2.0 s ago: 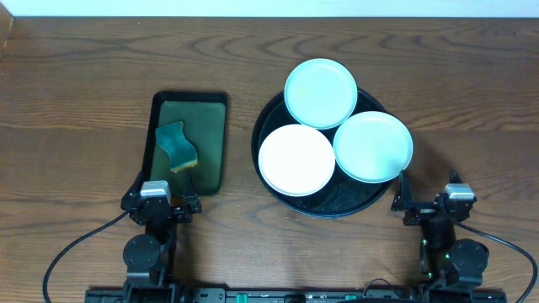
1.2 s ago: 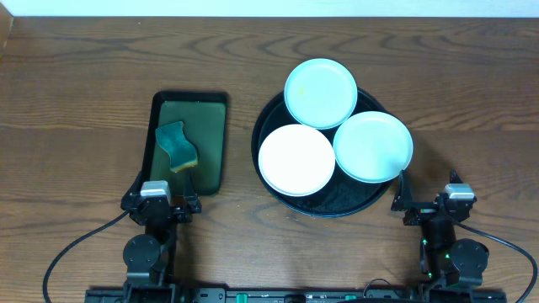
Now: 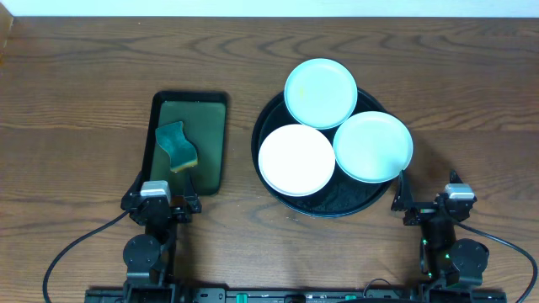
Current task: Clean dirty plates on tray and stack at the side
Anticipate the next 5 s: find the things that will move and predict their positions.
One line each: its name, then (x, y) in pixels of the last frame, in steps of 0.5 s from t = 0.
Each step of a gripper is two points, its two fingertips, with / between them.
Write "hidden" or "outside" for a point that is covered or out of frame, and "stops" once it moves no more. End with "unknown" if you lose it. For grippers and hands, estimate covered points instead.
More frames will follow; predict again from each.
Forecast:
green and yellow sponge: (176, 146) (176, 146) (176, 146) (176, 146) (176, 146) (176, 146) (176, 146) (176, 146) (177, 148) (177, 148) (166, 125)
robot's left gripper: (144, 173)/(188, 172) (144, 173)/(188, 172) (144, 173)/(188, 172) (144, 173)/(188, 172) (183, 162)/(215, 178) (134, 139)/(178, 128) (142, 132)/(178, 113) (160, 157)/(192, 141) (167, 151)/(191, 140) (178, 148)/(180, 146) (156, 111)/(159, 110)

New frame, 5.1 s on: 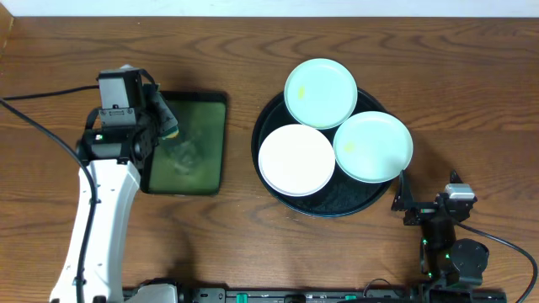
green and yellow sponge: (163, 120) (178, 145) (175, 124) (177, 134) (181, 138) (184, 132) (232, 135) (259, 133) (274, 136) (292, 147) (294, 153)
robot's left gripper: (156, 109)/(158, 107) (173, 146)/(175, 144) (179, 135)/(181, 134) (166, 110)/(168, 109) (177, 128)/(180, 127) (179, 124)/(182, 123) (243, 139)/(245, 139) (262, 127)/(264, 127) (280, 132)/(282, 131) (294, 141)/(297, 140) (286, 152)/(300, 147)
robot's right gripper: (404, 171)/(449, 171) (404, 171)/(449, 171) (405, 171)/(450, 171) (411, 169)/(467, 157) (394, 103)/(441, 77) (340, 105)/(379, 96) (322, 118)/(337, 114) (315, 136)/(326, 131) (323, 141)/(323, 141) stops

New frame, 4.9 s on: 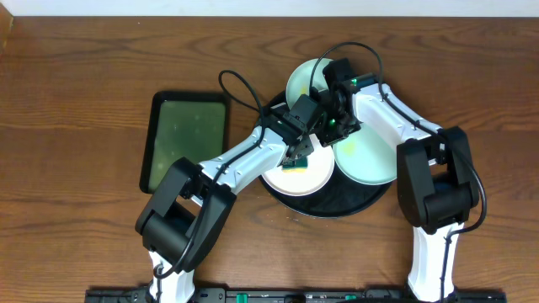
green and yellow sponge: (295, 153) (293, 153) (292, 153) (292, 153) (292, 153) (291, 154) (290, 152) (285, 158) (272, 158) (279, 160) (264, 158)
pale pink plate: (296, 160) (296, 160) (296, 160) (296, 160) (296, 160) (296, 160) (296, 160) (295, 159) (291, 157) (291, 157) (293, 147)
mint green plate: (372, 149) (372, 149) (372, 149) (372, 149) (372, 149) (372, 150) (372, 150) (371, 152) (368, 160) stops
robot's left gripper: (286, 152)/(300, 147) (287, 151)/(298, 148) (285, 144)/(303, 140) (284, 148)/(298, 146) (290, 148)/(292, 147) (284, 151)/(294, 149) (288, 149)/(290, 149) (293, 158)/(295, 158) (261, 156)/(262, 156) (296, 155)/(297, 155) (257, 154)/(259, 153)

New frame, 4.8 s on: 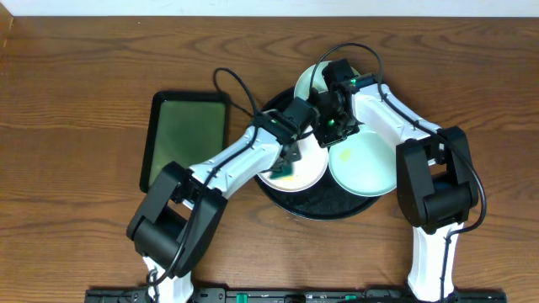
green and yellow sponge: (280, 161) (232, 152) (184, 144) (160, 145) (159, 146) (159, 147) (159, 147) (160, 147) (160, 146) (160, 146) (171, 140)
pale pink plate: (291, 157) (297, 127) (303, 97) (325, 94) (366, 88) (408, 82) (424, 87) (427, 97) stops
mint green plate: (331, 96) (332, 96) (333, 95) (334, 95) (334, 95) (334, 95) (334, 95) (334, 95) (330, 97) (324, 97) (307, 100)
robot's left gripper: (274, 159)/(275, 158) (234, 124)/(235, 124) (175, 127)/(177, 125) (146, 136)/(147, 135) (146, 137)/(148, 136) (146, 138)/(148, 137) (146, 138)/(148, 137) (148, 138)/(150, 137) (148, 138)/(150, 137) (148, 138)/(150, 137) (163, 130)/(164, 129)
robot's right gripper: (322, 143)/(322, 143) (327, 130)/(327, 130) (327, 89)/(327, 89) (302, 63)/(302, 63) (318, 65)/(318, 65) (445, 68)/(445, 68) (466, 93)/(475, 98) (390, 73)/(402, 75) (359, 90)/(370, 90) (359, 94)/(359, 94) (340, 94)/(340, 94)

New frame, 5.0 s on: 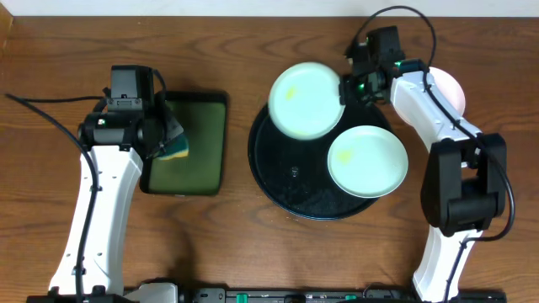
green and yellow sponge: (171, 140) (181, 140) (183, 140) (183, 140) (183, 140) (183, 140) (183, 140) (188, 141) (186, 141) (216, 130) (263, 117)
mint green plate: (307, 100) (298, 131) (295, 135) (292, 136) (298, 127) (301, 122) (300, 123) (299, 123) (298, 125) (295, 128) (291, 132)
robot's left gripper: (163, 130)/(164, 129) (177, 131)/(178, 130) (178, 131)/(179, 130) (178, 131)/(179, 130) (178, 131)/(180, 131) (178, 131)/(180, 131) (178, 131)/(180, 130) (183, 132)/(185, 131) (184, 135)/(185, 134) (175, 100)/(177, 99) (261, 113)/(262, 112)
robot's right gripper: (340, 94)/(340, 94) (325, 116)/(330, 114) (325, 118)/(334, 116) (319, 131)/(328, 130) (332, 105)/(333, 104) (332, 114)/(343, 113) (335, 123)/(337, 124) (333, 118)/(333, 118) (332, 117)/(332, 117) (324, 118)/(324, 118) (321, 119)/(321, 119)

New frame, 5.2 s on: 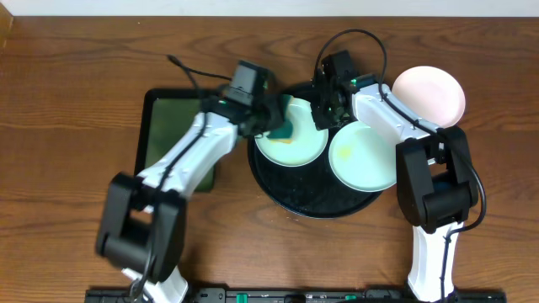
green and yellow sponge: (280, 120) (283, 135) (271, 118) (296, 135) (271, 130) (223, 124) (178, 136) stops
mint green plate: (291, 132) (291, 131) (291, 131) (291, 130) (291, 130) (295, 109) (305, 70) (307, 73) (315, 75) (390, 82) (435, 86)
robot's left gripper: (279, 117)/(280, 116) (275, 132)/(276, 131) (267, 112)/(268, 111) (293, 131)/(294, 130) (251, 124)/(252, 124) (211, 104)/(212, 104) (168, 128)/(170, 127) stops
robot's right gripper: (322, 120)/(322, 120) (323, 121)/(323, 121) (324, 121)/(324, 121) (324, 121)/(324, 121) (323, 121)/(323, 121) (333, 94)/(333, 94) (317, 44)/(317, 44) (303, 44)/(303, 44) (333, 49)/(333, 49) (457, 72)/(457, 72) (467, 91)/(481, 97)

